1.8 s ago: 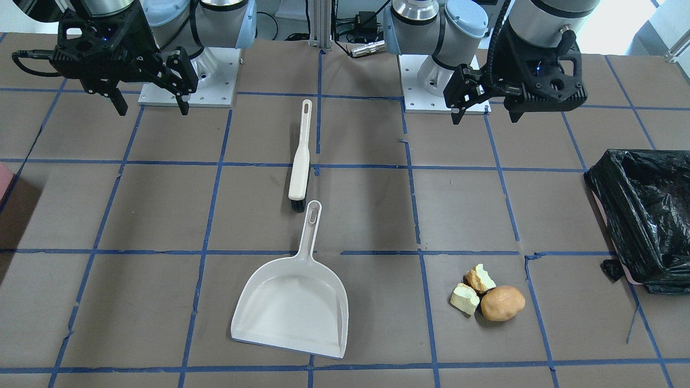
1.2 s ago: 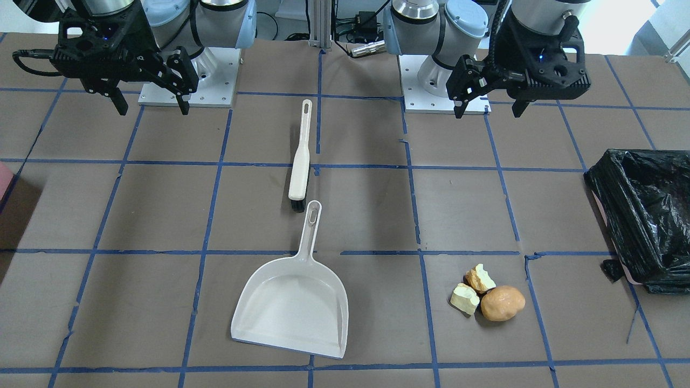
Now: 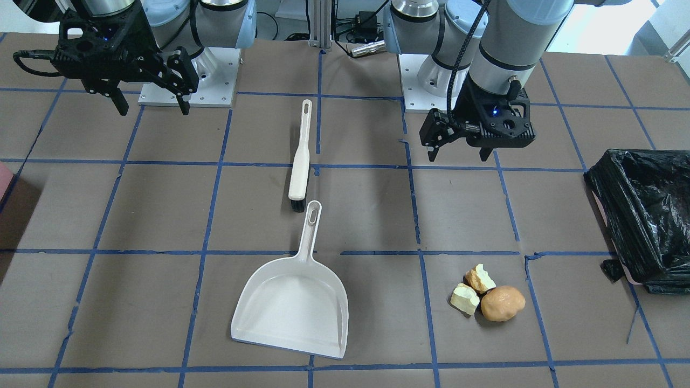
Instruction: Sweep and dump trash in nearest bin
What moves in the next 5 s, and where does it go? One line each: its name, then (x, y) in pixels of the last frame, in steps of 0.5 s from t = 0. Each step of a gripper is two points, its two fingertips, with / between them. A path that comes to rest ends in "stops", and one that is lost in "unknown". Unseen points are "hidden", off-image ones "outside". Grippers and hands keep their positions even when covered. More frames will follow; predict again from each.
robot's left gripper: (480, 159)/(433, 160) (480, 120)/(431, 117) (487, 116)/(438, 115) (493, 140)/(443, 139) (489, 152)/(439, 148) (476, 154)/(429, 146) (445, 174)/(401, 162) (407, 208)/(363, 200) (346, 210)/(304, 200) (331, 221)/(291, 211) (329, 224)/(293, 215)
robot's right gripper: (184, 112)/(127, 112) (184, 111)/(127, 111) (185, 112)/(128, 111) (185, 111)/(128, 110) (206, 103)/(153, 103) (244, 97)/(198, 96) (267, 101)/(225, 99) (281, 106)/(242, 103) (290, 111)/(253, 108) (295, 113)/(258, 110) (298, 111)/(262, 107)

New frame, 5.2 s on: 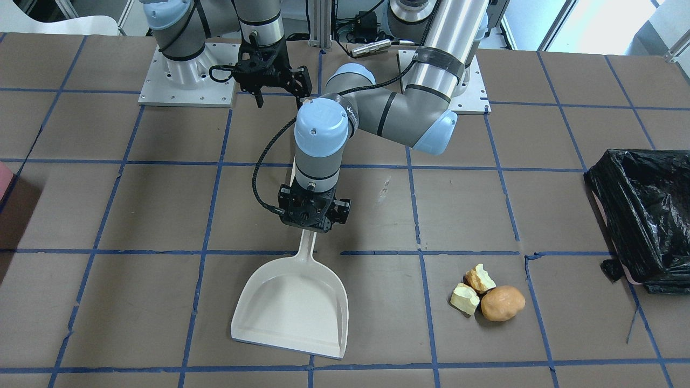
white dustpan: (293, 300) (295, 304) (296, 308) (331, 306) (398, 298) (462, 275) (518, 255) (554, 250) (560, 264) (567, 279) (557, 284)
robot's left gripper: (329, 225)/(294, 217) (321, 226)/(302, 222) (317, 227)/(302, 223) (362, 232)/(347, 228) (446, 224)/(430, 217) (516, 208)/(502, 198) (587, 203)/(575, 191) (643, 215)/(631, 202) (658, 242)/(647, 229) (647, 253)/(638, 239) (636, 262)/(627, 249)
robot's right gripper: (299, 110)/(262, 107) (298, 111)/(262, 107) (299, 111)/(262, 107) (304, 115)/(268, 112) (319, 122)/(284, 119) (317, 125)/(282, 121) (318, 130)/(284, 125) (322, 134)/(289, 129) (321, 134)/(290, 130) (318, 134)/(297, 131) (317, 134)/(307, 133)

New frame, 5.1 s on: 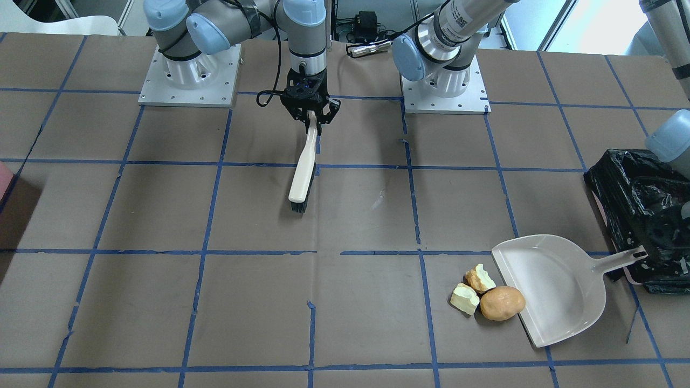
white dustpan: (554, 285) (546, 281) (539, 278) (538, 277) (537, 276) (536, 275) (536, 275) (536, 275) (534, 277) (531, 279) (529, 282)
white brush with black bristles: (305, 162) (333, 176) (360, 191) (389, 220) (418, 248) (445, 266) (467, 259) (489, 251) (486, 252) (477, 255) (469, 258)
brown potato: (501, 304) (501, 304) (500, 305) (500, 305) (499, 305) (503, 305) (514, 306) (525, 307) stops
golden crusty bread piece: (480, 279) (480, 279) (480, 279) (480, 279) (480, 279) (483, 277) (495, 269) (506, 262) (503, 260) (498, 259) (493, 258)
pale yellow food chunk: (465, 300) (464, 300) (464, 300) (464, 300) (464, 300) (470, 297) (487, 291) (504, 284) (503, 284) (500, 285) (496, 286)
robot's left gripper: (632, 264)/(624, 251) (622, 269)/(615, 256) (619, 269)/(612, 256) (616, 267)/(610, 253) (614, 266)/(608, 253) (614, 266)/(608, 253) (614, 266)/(608, 253) (616, 266)/(609, 253) (614, 268)/(608, 254) (604, 273)/(598, 260) (600, 272)/(593, 259)
robot's right gripper: (318, 135)/(309, 133) (334, 132)/(323, 132) (360, 156)/(349, 157) (398, 186)/(386, 186) (421, 213)/(410, 214) (437, 229)/(426, 230) (453, 226)/(442, 227) (479, 212)/(468, 213) (508, 191)/(496, 192) (506, 190)/(494, 190) (472, 205)/(459, 206)

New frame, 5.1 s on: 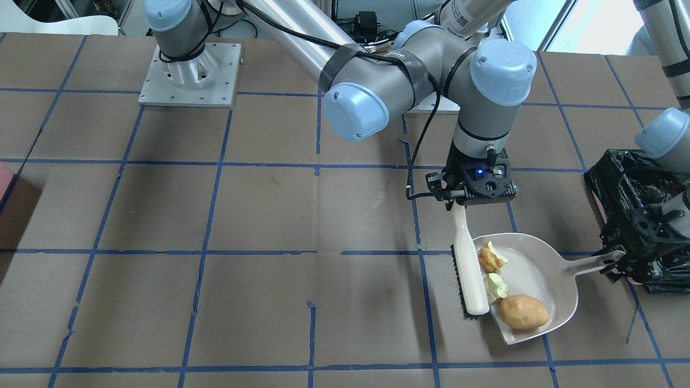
white dustpan: (528, 282) (546, 278) (588, 262) (631, 238) (663, 196) (685, 172) (689, 165) (689, 164) (689, 163) (688, 159) (687, 155)
white brush with black bristles: (467, 259) (402, 241) (358, 198) (323, 162) (315, 157) (317, 169) (317, 174) (318, 176) stops
brown potato: (523, 311) (563, 298) (605, 268) (647, 233) (685, 191) hidden hidden hidden (643, 209) (649, 223) (655, 237)
golden crusty bread piece: (492, 258) (507, 254) (556, 236) (606, 212) (651, 176) (680, 156) (679, 154) (669, 158) (662, 161) hidden hidden
pale yellow food chunk: (495, 287) (518, 287) (567, 266) (619, 239) (664, 205) hidden hidden hidden hidden hidden (633, 185)
robot's left gripper: (600, 271)/(593, 258) (601, 263)/(592, 250) (620, 249)/(609, 237) (671, 208)/(658, 197) outside outside outside outside outside outside outside
robot's right gripper: (461, 207)/(449, 208) (400, 195)/(388, 195) (353, 154)/(342, 154) (323, 120)/(312, 120) (317, 123)/(307, 123) (319, 134)/(309, 134) (318, 139)/(308, 140) stops

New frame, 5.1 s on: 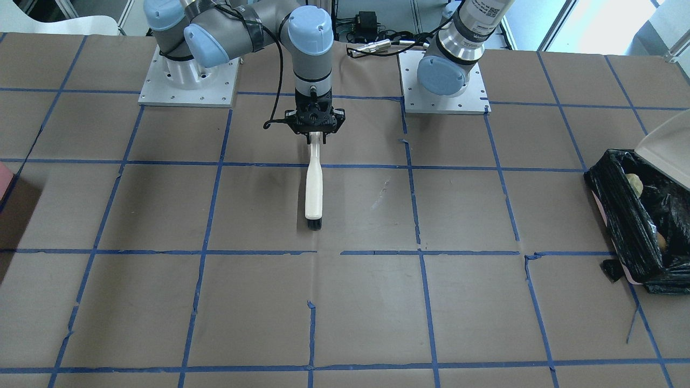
white dustpan: (687, 154) (647, 191) (606, 228) (566, 265) (495, 288) (425, 307) (362, 316) (313, 319) (306, 319) stops
robot's left gripper: outside outside outside (631, 210)/(618, 198) (553, 230)/(540, 219) (479, 235)/(465, 226) (401, 238)/(387, 231) (347, 240)/(333, 235) (333, 242)/(319, 238) (328, 242)/(314, 239) (342, 238)/(306, 232)
robot's right gripper: (322, 143)/(310, 143) (325, 145)/(307, 146) (328, 149)/(289, 149) (304, 145)/(261, 144) (264, 130)/(214, 125) (212, 121)/(156, 116) (197, 121)/(141, 118) (197, 121)/(141, 120) (206, 120)/(151, 121) (205, 122)/(150, 123) (187, 124)/(129, 121)

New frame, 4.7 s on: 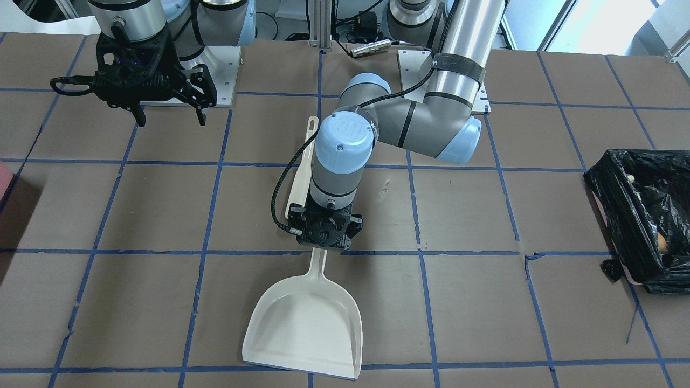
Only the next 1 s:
robot's left gripper: (329, 240)/(310, 237) (358, 236)/(316, 231) (430, 193)/(384, 189)
robot's right gripper: (200, 123)/(144, 123) (186, 124)/(128, 121) (214, 117)/(160, 120)

